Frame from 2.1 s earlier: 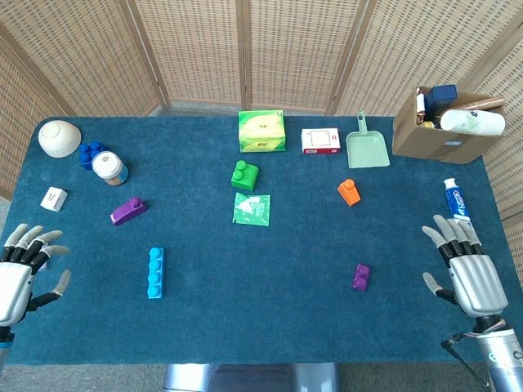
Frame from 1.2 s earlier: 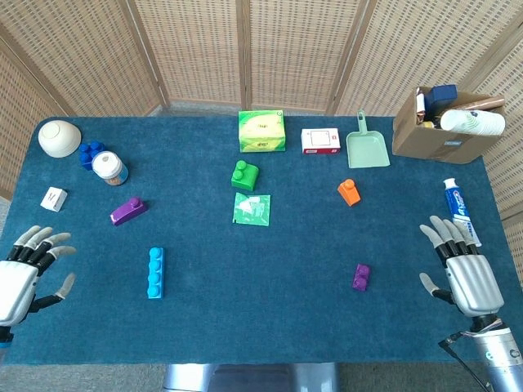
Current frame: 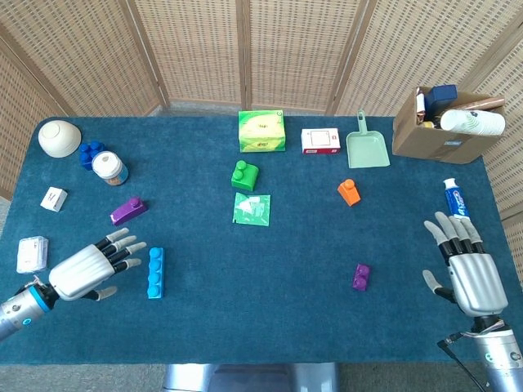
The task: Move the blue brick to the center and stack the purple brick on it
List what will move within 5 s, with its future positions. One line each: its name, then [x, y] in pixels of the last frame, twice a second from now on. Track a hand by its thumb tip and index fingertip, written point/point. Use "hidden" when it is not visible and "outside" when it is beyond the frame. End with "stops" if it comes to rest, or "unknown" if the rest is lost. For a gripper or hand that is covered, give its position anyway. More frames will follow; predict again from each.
long light blue brick: [155, 273] [155, 273] [155, 273] [155, 273] [158, 272] [163, 271] [174, 267] [199, 261] [236, 261] [266, 264] [282, 266]
left robot hand: [116, 289]/[141, 261] [129, 286]/[158, 264] [138, 286]/[167, 266] [144, 284]/[173, 268] [150, 283]/[174, 270] [155, 282]/[174, 270] [163, 276]/[184, 267] [187, 268]/[210, 262] [224, 267]/[248, 263] [254, 270]/[280, 268] [271, 271]/[302, 269]
right robot hand: [425, 271]/[425, 222] [429, 271]/[431, 221] [435, 272]/[438, 222] [440, 273]/[445, 222] [445, 274]/[451, 222] [448, 274]/[456, 223] [451, 274]/[460, 222] [456, 276]/[467, 224] [460, 282]/[472, 230] [466, 285]/[481, 233] [475, 287]/[492, 235]

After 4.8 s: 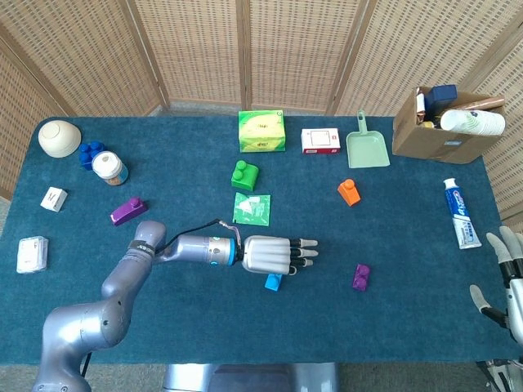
left robot hand: [268, 273]/[294, 271] [275, 268]/[313, 266] [281, 256]/[325, 252] [257, 240]/[300, 231] [183, 237]/[220, 214] [115, 245]/[136, 208] [71, 268]/[77, 224] [65, 279]/[66, 234] [64, 283]/[64, 237] [64, 285]/[63, 240] [64, 287]/[61, 242]
right robot hand: [472, 286]/[488, 234] [479, 289]/[498, 237] [482, 287]/[501, 234] [456, 269]/[461, 218] [419, 255]/[410, 210] [404, 254]/[390, 213] [401, 261]/[381, 225] [391, 277]/[364, 247] [383, 282]/[354, 256] [380, 285]/[351, 261] [382, 287]/[355, 265]

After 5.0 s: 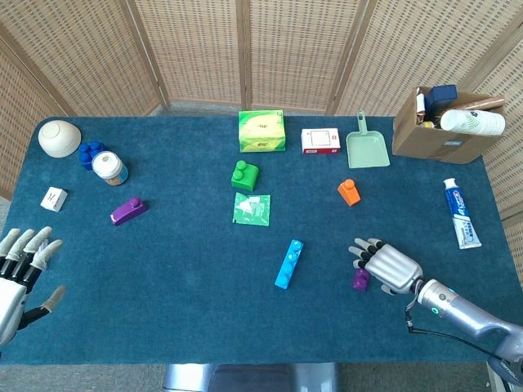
purple two-stud brick: [362, 278] [369, 289] [366, 283] [345, 282] [321, 279] [300, 279] [290, 277] [286, 276] stops
left robot hand: [64, 287]/[61, 242] [60, 287]/[56, 242] [63, 283]/[60, 238] [64, 280]/[63, 235] [62, 277]/[61, 232] [58, 276]/[54, 232] [55, 276]/[51, 231] [55, 276]/[49, 231] stops
right robot hand: [382, 287]/[355, 265] [378, 291]/[365, 280] [375, 286]/[363, 274] [354, 283]/[341, 273] [330, 279]/[316, 270] [309, 280]/[294, 271] [299, 277]/[283, 269] [295, 276]/[280, 269] stops

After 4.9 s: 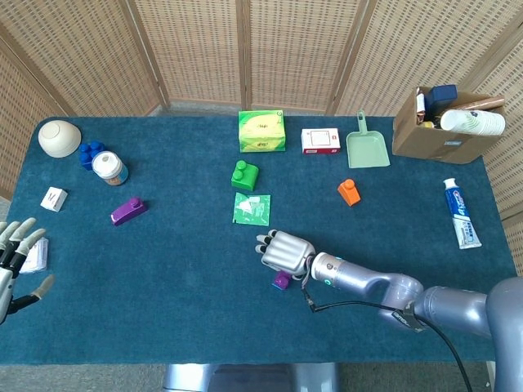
left robot hand: [52, 276]/[45, 230] [51, 277]/[43, 230] [51, 276]/[44, 229] [54, 275]/[46, 228] [55, 274]/[47, 228] [55, 274]/[46, 227] [55, 275]/[45, 227] [52, 276]/[42, 228] [46, 278]/[33, 229] [44, 279]/[30, 231] [43, 281]/[27, 232]
right robot hand: [293, 277]/[277, 269] [293, 277]/[277, 269] [295, 275]/[264, 260] [295, 275]/[262, 253] [287, 281]/[255, 248] [272, 291]/[248, 246] [265, 298]/[248, 248] [263, 304]/[243, 254] [259, 306]/[236, 258] [257, 307]/[233, 260] [257, 310]/[234, 264]

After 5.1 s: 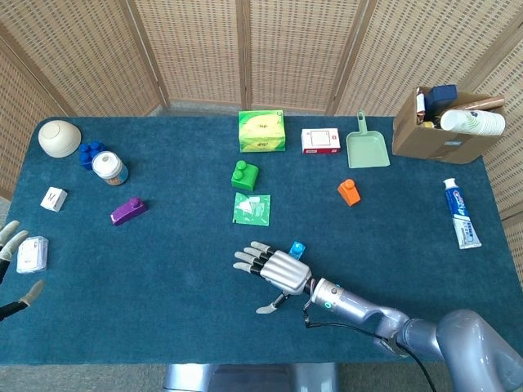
left robot hand: [43, 281]/[27, 232] [44, 282]/[28, 232] [46, 280]/[30, 231] [50, 279]/[34, 229] [48, 280]/[32, 230] [45, 281]/[28, 232] [45, 280]/[27, 230] [47, 276]/[31, 227] [51, 272]/[37, 224] [55, 268]/[46, 223] [56, 265]/[49, 223]
right robot hand: [257, 311]/[234, 265] [251, 309]/[229, 263] [248, 309]/[226, 263] [248, 309]/[224, 262] [246, 314]/[223, 267] [245, 317]/[223, 270] [246, 310]/[225, 263] [265, 277]/[248, 225] [304, 245]/[295, 190] [370, 226]/[368, 177] [405, 225]/[404, 185]

